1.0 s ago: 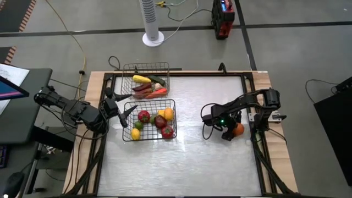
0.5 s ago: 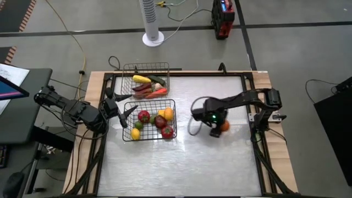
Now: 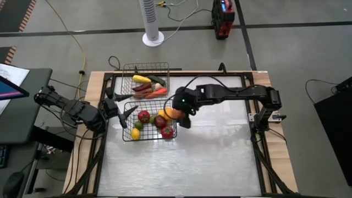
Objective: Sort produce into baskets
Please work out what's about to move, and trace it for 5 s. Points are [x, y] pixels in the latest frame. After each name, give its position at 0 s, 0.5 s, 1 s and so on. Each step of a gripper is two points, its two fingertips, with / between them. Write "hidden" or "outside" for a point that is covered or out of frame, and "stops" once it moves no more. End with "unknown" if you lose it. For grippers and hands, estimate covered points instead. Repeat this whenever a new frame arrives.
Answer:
orange: [178, 113] [162, 122] [164, 122] stops
robot's left gripper: [133, 95]/[138, 105] [136, 100]/[138, 112] [121, 97]/[122, 108] [118, 99]/[118, 110] [128, 115]/[126, 126] [132, 118]/[130, 126] [133, 123]/[131, 131] [133, 112]/[134, 119] stops
robot's right gripper: [176, 122]/[178, 109] [160, 120]/[160, 106] [170, 116]/[172, 101] [195, 108]/[199, 94] [210, 110]/[214, 97] [220, 107]/[223, 95] [220, 110]/[223, 98] stops

